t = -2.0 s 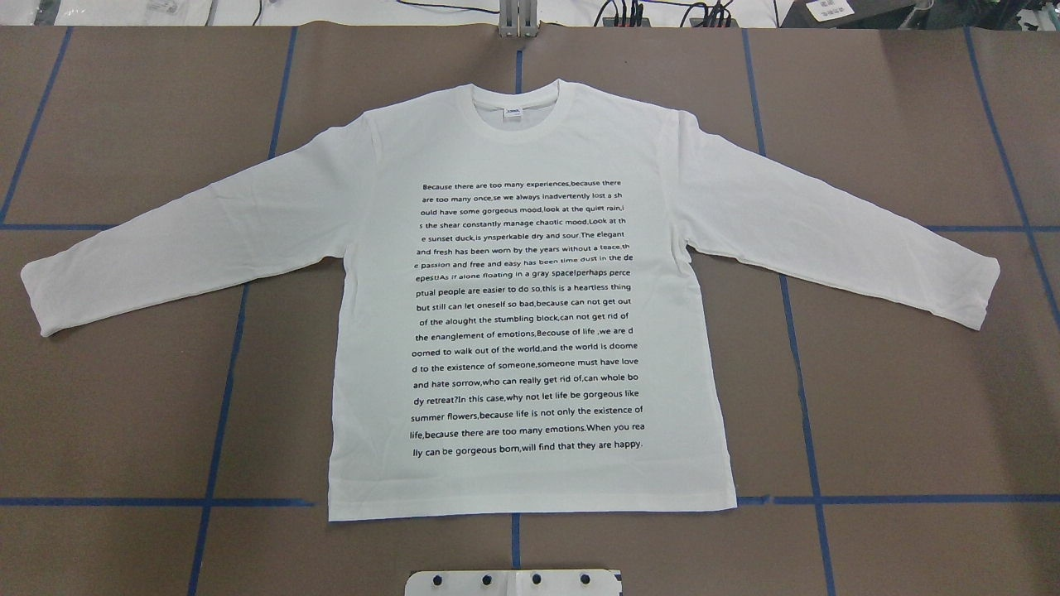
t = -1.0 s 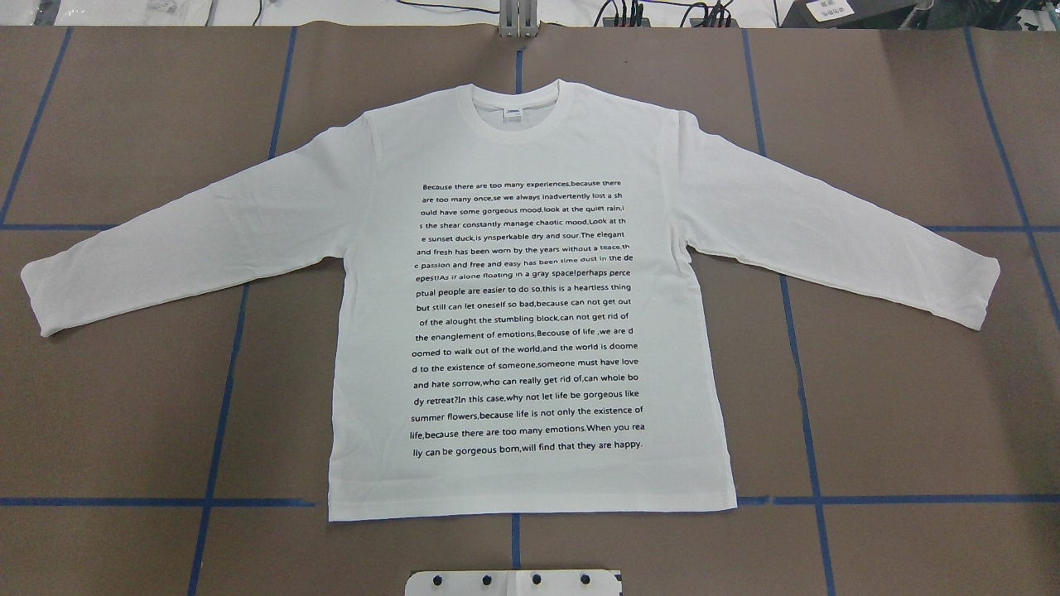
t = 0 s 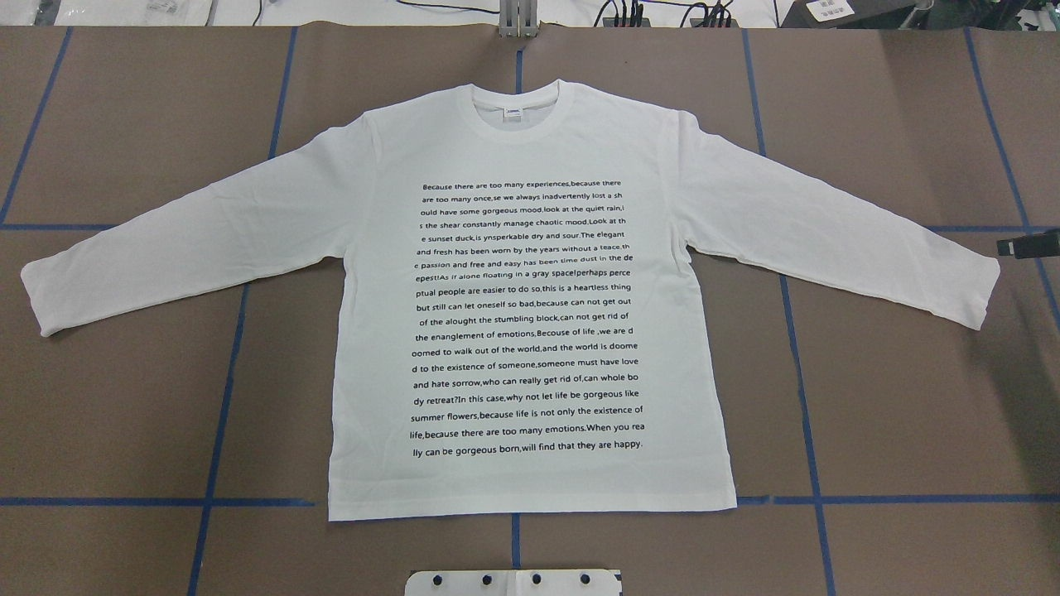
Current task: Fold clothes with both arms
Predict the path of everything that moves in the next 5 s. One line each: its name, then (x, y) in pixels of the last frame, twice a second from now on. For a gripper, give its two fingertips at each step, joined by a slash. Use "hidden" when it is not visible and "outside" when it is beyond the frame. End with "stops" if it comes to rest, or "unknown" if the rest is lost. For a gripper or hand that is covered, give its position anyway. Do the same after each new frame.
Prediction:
white long-sleeve printed shirt: (515, 286) (515, 286) (515, 286) (515, 286) (515, 286) (515, 286) (515, 285) (497, 285) (489, 288) (480, 292) (474, 295)
robot's right gripper: (1001, 248)/(1049, 239) (966, 266)/(1006, 259) (964, 272)/(996, 267) (968, 273)/(993, 269) (976, 273)/(988, 272) (980, 251)/(981, 251) (962, 180)/(963, 179) (812, 106)/(814, 106) (581, 78)/(583, 79) (461, 99)/(462, 99) (418, 109)/(419, 109)

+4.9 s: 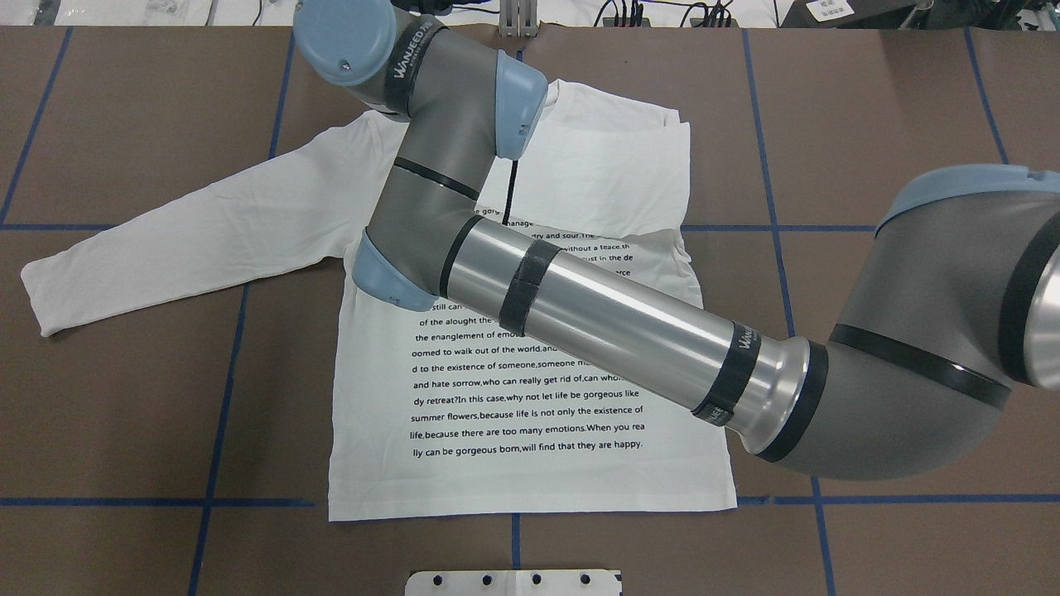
robot's left gripper: outside outside outside outside outside (0, 241)/(40, 280) (42, 277)/(78, 317) (27, 297)/(60, 335) (22, 306)/(51, 341) (28, 307)/(55, 340) (36, 309)/(62, 341)
robot's right gripper: (425, 111)/(427, 111) (382, 98)/(414, 105) (374, 87)/(441, 98) (476, 86)/(545, 89) (682, 103)/(749, 95) (833, 139)/(896, 122) (877, 166)/(938, 149) (892, 174)/(954, 156) stops

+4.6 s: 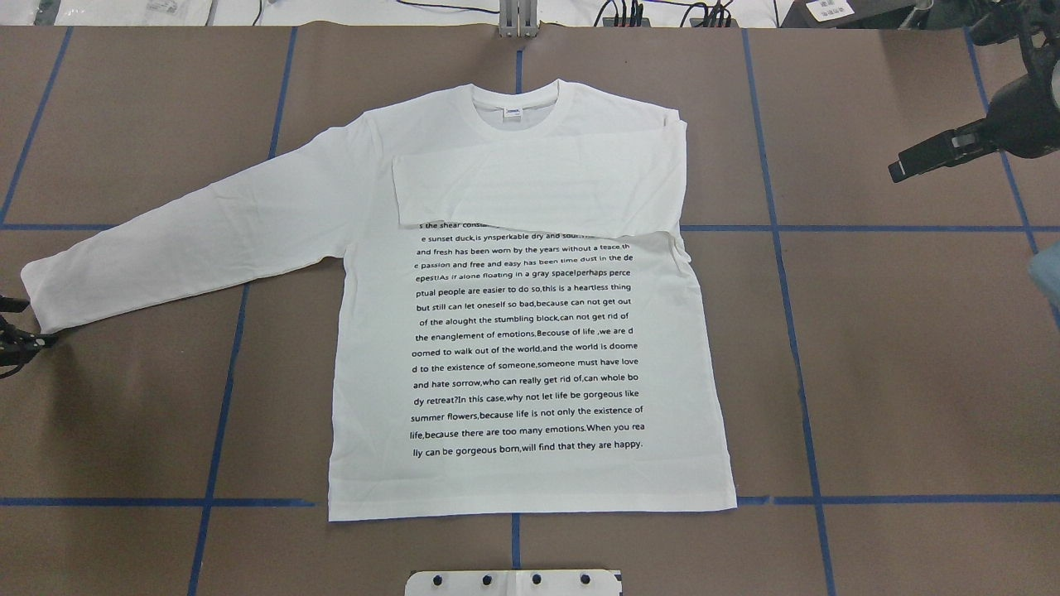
white long-sleeve printed shirt: (474, 295) (474, 295) (474, 295) (475, 295) (477, 295) (484, 294) (497, 294) (509, 296) (519, 304) stops
robot's left gripper: (30, 307)/(57, 340) (39, 310)/(63, 341) (45, 315)/(65, 342) (53, 321)/(63, 335) (66, 326)/(67, 326) (90, 247)/(91, 248) (197, 128)/(197, 128) (361, 71)/(362, 71) (504, 126)/(506, 126) (590, 192)/(591, 192) (612, 221)/(619, 222)

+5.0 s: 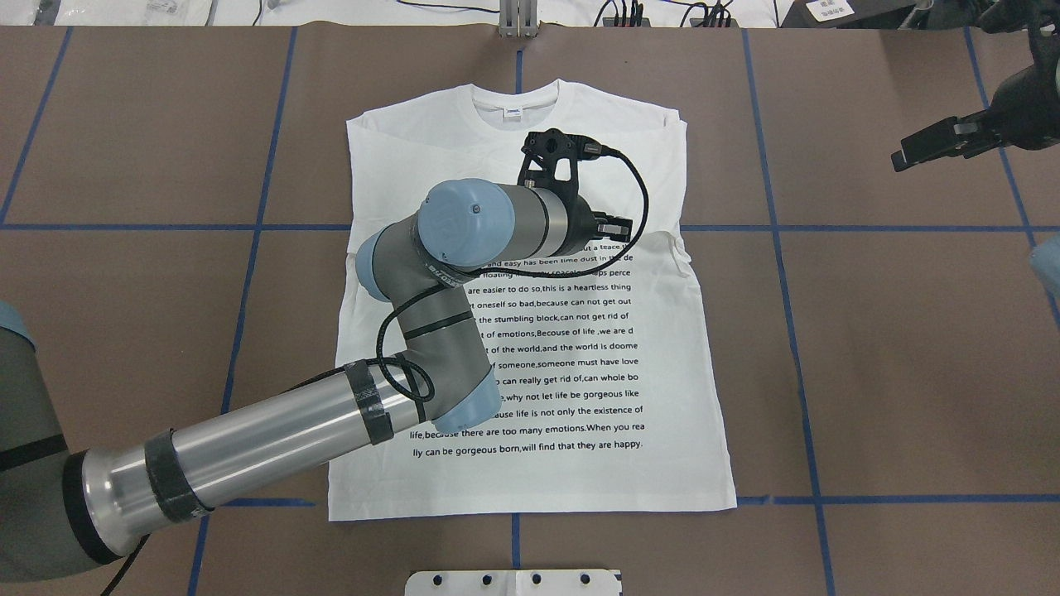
robot's left gripper: (610, 220)/(622, 222) (566, 202)/(618, 213) (427, 175)/(482, 197) (280, 234)/(337, 254) (244, 355)/(305, 359) (284, 448)/(345, 444) (303, 477)/(359, 475) (318, 509)/(362, 509) (327, 514)/(366, 515) (332, 515)/(364, 515) (339, 514)/(370, 514)
robot's right gripper: (894, 163)/(959, 151) (826, 148)/(891, 141) (691, 162)/(758, 160) (661, 261)/(732, 264) (685, 381)/(759, 385) (696, 423)/(766, 426) (701, 433)/(771, 435) stops

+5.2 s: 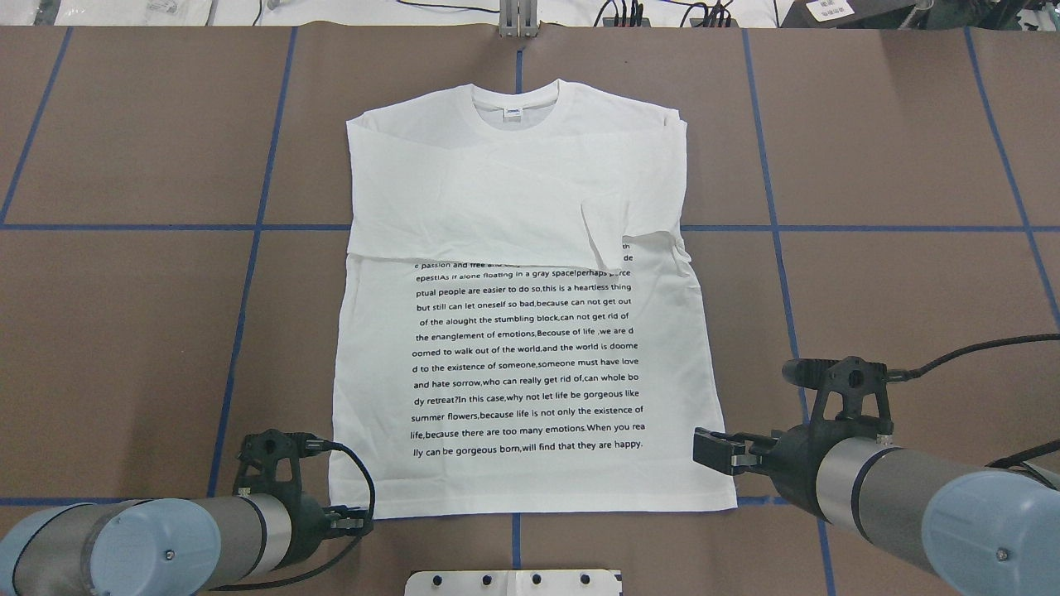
robot's left gripper: (341, 513)/(372, 513) (347, 505)/(367, 504) (355, 495)/(358, 495) (366, 475)/(369, 474) (372, 466)/(374, 466) stops
robot's right gripper: (697, 436)/(767, 438) (696, 437)/(766, 438) (694, 441)/(763, 443) (687, 462)/(753, 472) (688, 466)/(746, 475) (693, 471)/(745, 477) (698, 483)/(741, 486) stops

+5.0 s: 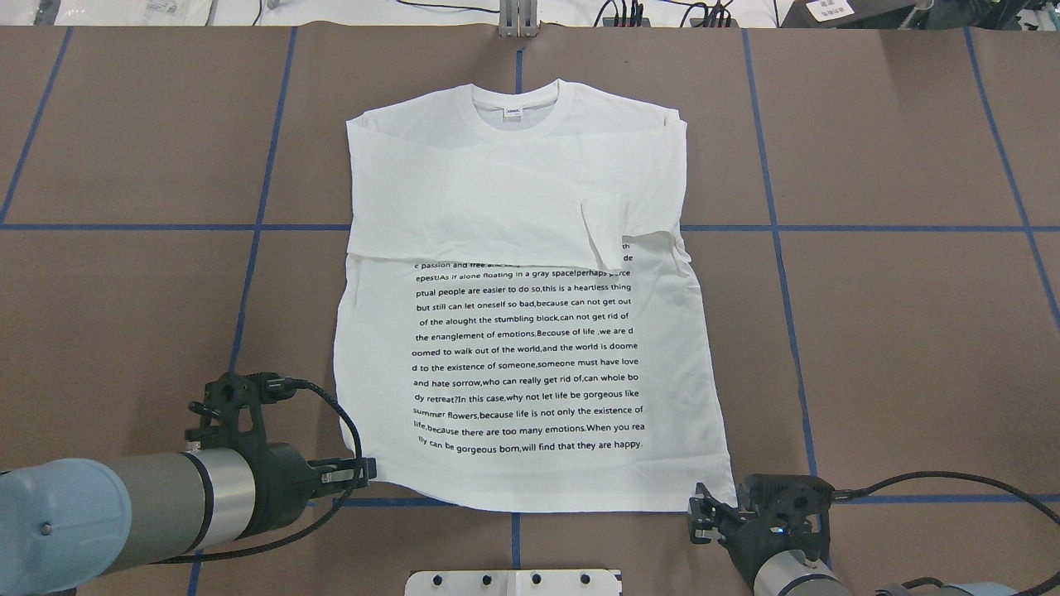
white long-sleeve printed shirt: (523, 303) (523, 303) (523, 303) (523, 303) (526, 311) (519, 350) (511, 304) (504, 255) (504, 241) stops
robot's left gripper: (372, 465)/(374, 465) (373, 465)/(376, 465) (374, 465)/(376, 465) (374, 465)/(376, 465) (351, 471)/(354, 471) (293, 458)/(296, 457) (324, 304)/(327, 304) (316, 165)/(319, 165) (353, 132)/(355, 132) (356, 142)/(358, 143) (355, 152)/(363, 153)
robot's right gripper: (699, 488)/(735, 489) (695, 487)/(740, 488) (698, 486)/(736, 487) (712, 484)/(714, 484) (734, 478)/(737, 478) (769, 444)/(772, 445) (756, 323)/(759, 323) (706, 198)/(709, 198) (649, 139)/(651, 139) (653, 134)/(655, 135) (663, 136)/(666, 136)

